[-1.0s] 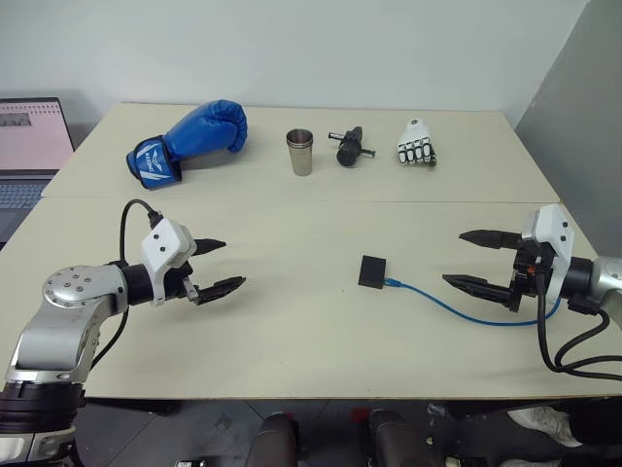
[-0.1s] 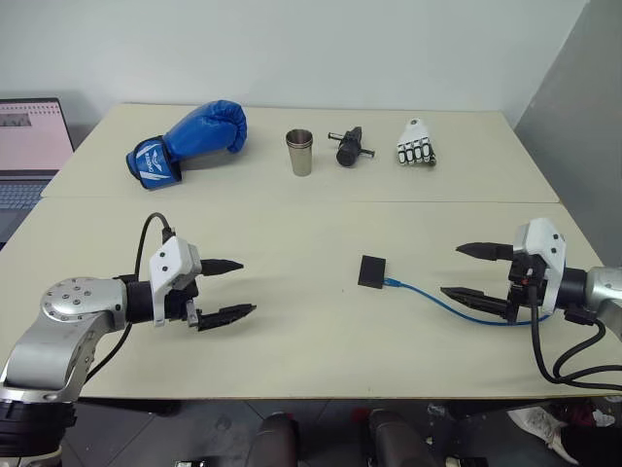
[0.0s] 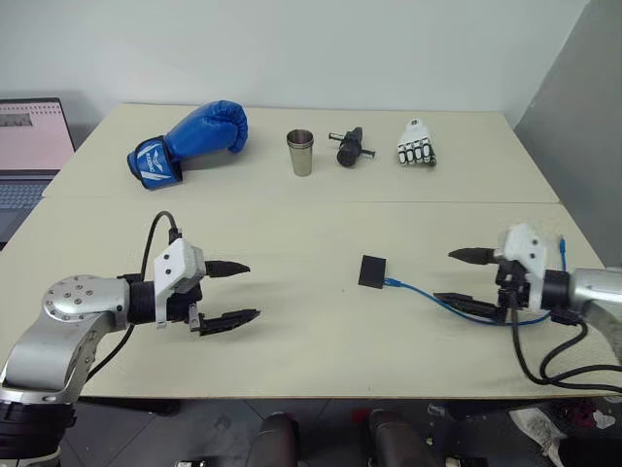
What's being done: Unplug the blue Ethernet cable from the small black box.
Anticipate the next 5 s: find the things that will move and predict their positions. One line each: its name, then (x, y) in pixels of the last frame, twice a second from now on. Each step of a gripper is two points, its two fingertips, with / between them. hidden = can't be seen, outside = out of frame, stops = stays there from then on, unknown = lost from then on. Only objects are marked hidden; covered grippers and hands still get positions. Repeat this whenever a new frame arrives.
small black box: (372, 271) (372, 271) (374, 268) (374, 265) (313, 251) (299, 246) (299, 246) (297, 246) (296, 249) (295, 252) (294, 254)
blue Ethernet cable: (494, 300) (494, 300) (494, 298) (494, 296) (447, 270) (435, 267) (434, 267) (433, 267) (431, 267) stops
left gripper: (251, 270)/(260, 312) (271, 277)/(277, 325) (273, 278)/(279, 324) (270, 279)/(281, 319) (285, 248)/(297, 261) (304, 245)/(317, 258) (307, 249)/(315, 257) (308, 252)/(313, 257) (305, 255)/(309, 261) (301, 258)/(304, 265) (299, 260)/(301, 268)
right gripper: (448, 254)/(433, 294) (406, 262)/(391, 293) (399, 271)/(391, 287) (394, 272)/(391, 279) (338, 248)/(339, 256) (326, 242)/(328, 252) (324, 242)/(326, 251) (322, 239)/(323, 256) (321, 243)/(319, 260) (321, 248)/(316, 265) (318, 251)/(310, 268)

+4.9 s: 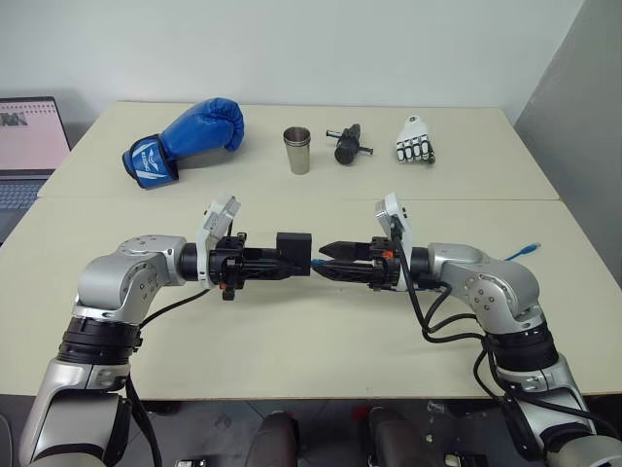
small black box: (294, 254) (294, 253) (294, 253) (295, 252) (286, 253) (273, 254) (258, 244) (237, 225) (219, 221) (212, 232) (213, 232)
blue Ethernet cable: (427, 269) (427, 267) (427, 267) (427, 267) (429, 270) (432, 275) (438, 268) (446, 259) (453, 253) stops
left gripper: (299, 260)/(301, 268) (299, 260)/(301, 268) (299, 259)/(301, 267) (300, 258)/(302, 266) (293, 259)/(294, 266) (280, 260)/(281, 267) (262, 248)/(265, 255) (237, 226)/(244, 232) (214, 219)/(225, 224) (206, 230)/(220, 234) (186, 250)/(218, 257)
right gripper: (319, 250)/(311, 267) (317, 256)/(308, 274) (315, 258)/(306, 274) (316, 258)/(311, 268) (328, 257)/(325, 264) (350, 256)/(346, 262) (362, 239)/(356, 252) (356, 234)/(346, 260) (347, 233)/(335, 270) (345, 235)/(334, 273) (360, 249)/(348, 287)

